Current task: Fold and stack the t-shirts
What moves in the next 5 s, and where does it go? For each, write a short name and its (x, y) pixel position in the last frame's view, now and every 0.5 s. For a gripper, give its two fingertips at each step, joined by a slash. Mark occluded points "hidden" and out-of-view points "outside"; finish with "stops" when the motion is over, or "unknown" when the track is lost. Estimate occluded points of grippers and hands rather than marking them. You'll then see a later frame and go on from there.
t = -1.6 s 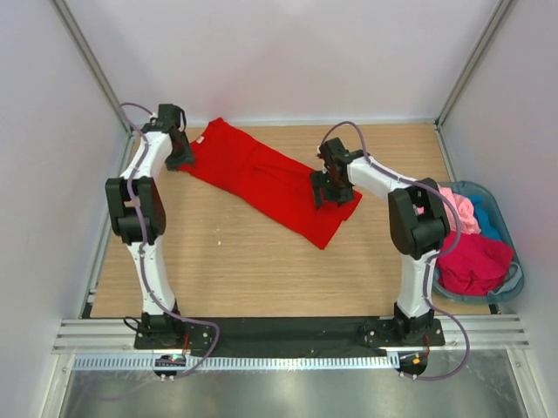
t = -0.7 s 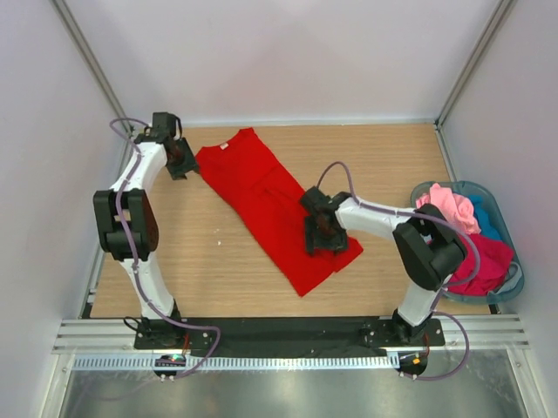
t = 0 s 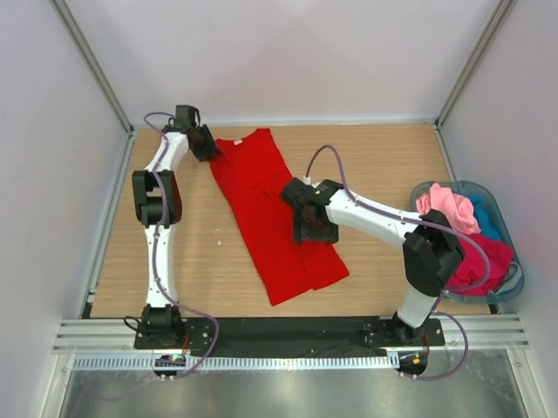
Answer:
red t-shirt: (275, 215) (272, 213) (270, 212) (270, 212) (270, 212) (269, 212) (268, 212) (268, 212) (268, 210) (266, 203) (262, 190)
robot's left gripper: (215, 158)/(222, 154) (211, 167)/(220, 161) (248, 245)/(260, 240) (256, 284)/(268, 277) (268, 294)/(277, 288) (264, 295)/(264, 295) (260, 296)/(260, 296) (258, 296)/(258, 296) (261, 291)/(261, 291) (265, 282)/(265, 282) (246, 229)/(246, 229)
robot's right gripper: (304, 243)/(327, 243) (322, 232)/(343, 233) (334, 267)/(350, 268) (336, 265)/(347, 267) (336, 274)/(344, 275) (341, 273)/(342, 273) (337, 268)/(348, 270) (335, 277)/(341, 279) (339, 272)/(339, 272) (340, 263)/(340, 263) (318, 206)/(318, 206)

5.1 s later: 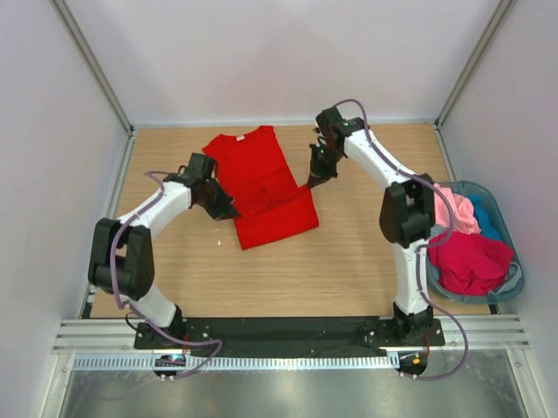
red t-shirt: (261, 186) (258, 182) (254, 178) (254, 177) (254, 177) (254, 177) (256, 183) (263, 201) stops
robot's left gripper: (238, 215)/(238, 215) (226, 190)/(226, 190) (220, 180)/(222, 177) (219, 201)/(225, 196) (226, 223)/(234, 217) (232, 224)/(237, 221) (233, 230)/(233, 230) (224, 254)/(229, 251) (230, 242)/(237, 237) (235, 244)/(241, 239) (236, 247)/(239, 245)
robot's right gripper: (309, 187)/(309, 187) (293, 165)/(293, 165) (286, 163)/(287, 164) (292, 174)/(304, 177) (296, 200)/(304, 201) (297, 204)/(303, 205) (301, 208)/(301, 208) (308, 235)/(310, 235) (305, 225)/(311, 226) (305, 225)/(311, 226) (308, 230)/(311, 230)

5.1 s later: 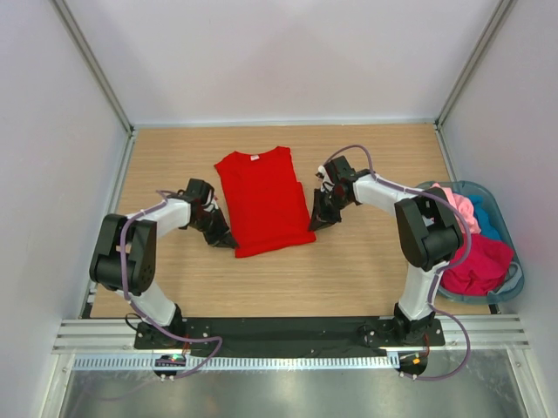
red t-shirt: (264, 203) (262, 203) (262, 214) (262, 216) (262, 216) (262, 216) (262, 216) (262, 216) (262, 216) (264, 209) (263, 198)
robot's left gripper: (237, 246)/(238, 246) (237, 244)/(237, 244) (235, 261)/(235, 261) (230, 271)/(236, 267) (232, 276)/(237, 272) (228, 275)/(235, 270) (228, 275)/(236, 269) (234, 277)/(241, 272) (235, 271)/(235, 271) (236, 254)/(236, 254) (227, 206)/(227, 206)
robot's right gripper: (309, 230)/(310, 230) (310, 228)/(310, 228) (312, 239)/(312, 239) (311, 239)/(319, 241) (314, 249)/(320, 250) (312, 249)/(319, 251) (310, 250)/(318, 253) (309, 252)/(316, 254) (314, 252)/(314, 252) (320, 234)/(320, 234) (305, 178)/(305, 178)

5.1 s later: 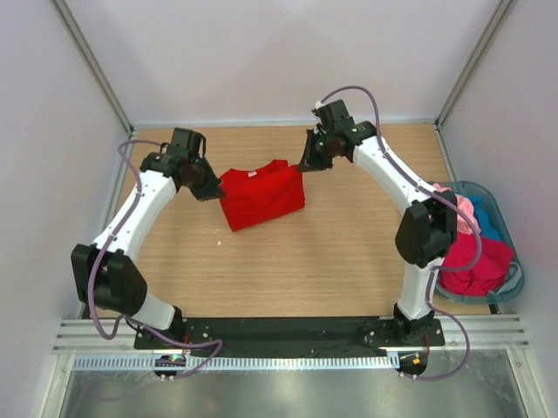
red t-shirt: (262, 195) (255, 182) (250, 179) (252, 183) (255, 189) (256, 194) stops
robot's left gripper: (224, 195)/(224, 195) (213, 165)/(213, 165) (201, 159)/(204, 156) (227, 176)/(232, 173) (226, 197)/(233, 194) (228, 185)/(236, 181) (249, 200)/(257, 197) (251, 203)/(260, 200) (238, 200)/(247, 196) (225, 221)/(233, 217) (224, 199)/(232, 194)
robot's right gripper: (300, 170)/(300, 170) (276, 142)/(276, 142) (264, 141)/(274, 145) (280, 164)/(291, 168) (293, 202)/(299, 204) (292, 180)/(306, 185) (283, 182)/(297, 189) (281, 175)/(290, 180) (281, 177)/(281, 177) (272, 214)/(272, 214) (269, 204)/(270, 204)

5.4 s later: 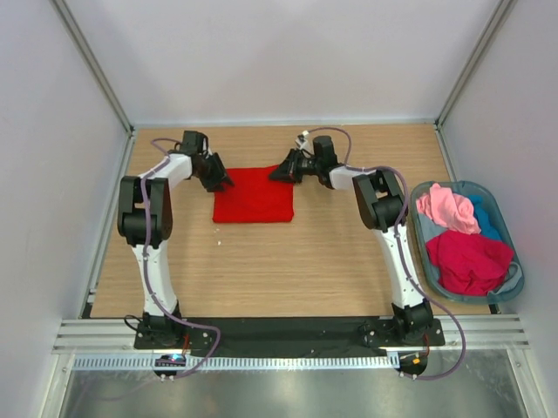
red t-shirt: (254, 194) (250, 192) (250, 192) (250, 192) (250, 192) (250, 192) (250, 192) (250, 192) (244, 190) (197, 173) (175, 161)
robot's left gripper: (225, 190)/(233, 185) (221, 184)/(230, 178) (216, 207)/(225, 202) (217, 216)/(225, 211) (209, 207)/(220, 201) (209, 217)/(218, 212) (206, 214)/(215, 209) (211, 201)/(219, 197) (210, 194)/(210, 193) (162, 169)/(163, 169) (142, 166)/(143, 166)
robot's right gripper: (269, 177)/(270, 178) (280, 164)/(285, 170) (276, 173)/(292, 179) (286, 189)/(289, 190) (282, 178)/(292, 181) (280, 200)/(285, 201) (282, 210)/(287, 211) (280, 197)/(291, 200) (282, 198)/(292, 200) (285, 198)/(296, 200) (285, 194)/(297, 196)

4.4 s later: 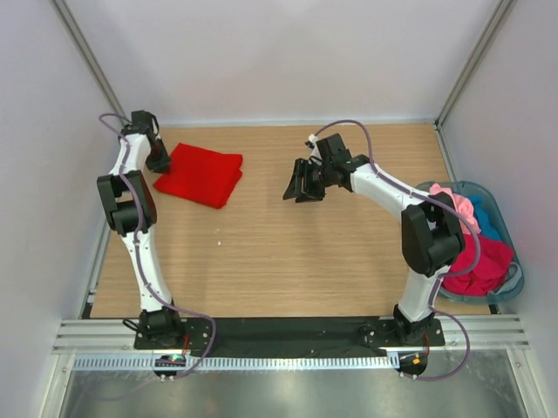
red t-shirt: (200, 175) (176, 161) (167, 160) stops
robot's left gripper: (168, 173)/(168, 173) (145, 166)/(145, 166) (131, 169)/(137, 165) (146, 151)/(155, 145) (193, 168)/(195, 166) (201, 181)/(205, 180) (242, 179)/(249, 177) (258, 198)/(283, 192) (256, 198)/(281, 192) stops
robot's right gripper: (284, 198)/(296, 201) (286, 195)/(298, 198) (285, 196)/(297, 198) (284, 195)/(297, 197) (287, 196)/(300, 198) (291, 193)/(304, 195) (306, 189)/(331, 197) (334, 197)/(363, 209) (337, 198)/(366, 210) stops

